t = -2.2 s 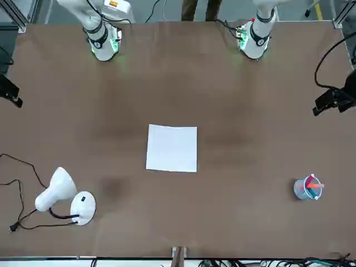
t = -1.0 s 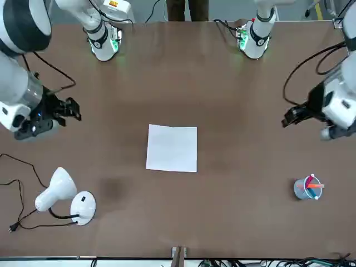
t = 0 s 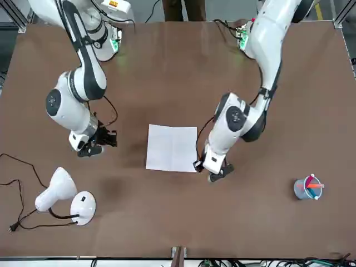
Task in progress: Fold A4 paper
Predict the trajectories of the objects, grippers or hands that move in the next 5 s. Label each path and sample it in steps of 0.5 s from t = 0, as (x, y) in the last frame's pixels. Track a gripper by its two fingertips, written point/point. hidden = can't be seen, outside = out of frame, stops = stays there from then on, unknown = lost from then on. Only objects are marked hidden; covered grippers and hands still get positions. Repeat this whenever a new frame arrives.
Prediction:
left gripper: (116, 146)/(116, 143) (135, 143)/(135, 140) (140, 143)/(140, 140) (146, 143)/(146, 141) (148, 144)/(148, 141) (149, 145)/(149, 142) (149, 145)/(149, 142) (151, 144)/(151, 141) (152, 143)/(152, 140) (155, 141)/(155, 139) (159, 140)/(159, 137)
right gripper: (199, 172)/(196, 169) (190, 168)/(187, 165) (189, 166)/(187, 164) stops

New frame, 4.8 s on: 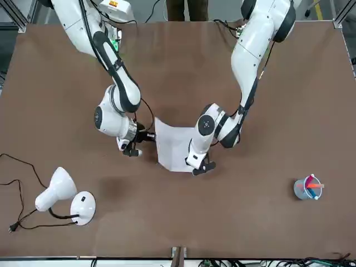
white A4 paper sheet: (176, 147) (177, 147) (181, 147) (183, 147) stops
left gripper: (157, 140)/(157, 137) (161, 139)/(161, 136) (168, 137)/(169, 135) (172, 137)/(172, 134) (175, 136)/(175, 133) (177, 136)/(178, 133) (177, 137)/(178, 134) (178, 141)/(178, 137) (178, 147)/(179, 144) (175, 154)/(175, 151) (175, 160)/(175, 157)
right gripper: (187, 165)/(186, 161) (188, 165)/(186, 162) (188, 165)/(186, 162) (188, 165)/(186, 162) (188, 165)/(186, 162) (193, 167)/(191, 163) (201, 175)/(199, 171) (210, 185)/(208, 180) (219, 196)/(216, 191) (246, 207)/(244, 201) (270, 176)/(267, 171)

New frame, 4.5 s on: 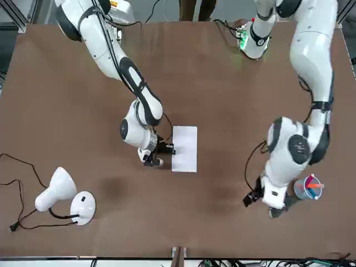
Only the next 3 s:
left gripper: (175, 154)/(175, 151) (175, 160)/(175, 157) (175, 166)/(175, 162) (174, 172)/(174, 168) (174, 173)/(174, 170) (149, 156)/(149, 152) (93, 134)/(94, 130)
right gripper: (246, 207)/(244, 201) (270, 176)/(267, 171) (293, 146)/(291, 140) (300, 127)/(298, 121) (288, 128)/(286, 123) (291, 129)/(290, 123) (299, 125)/(297, 120)

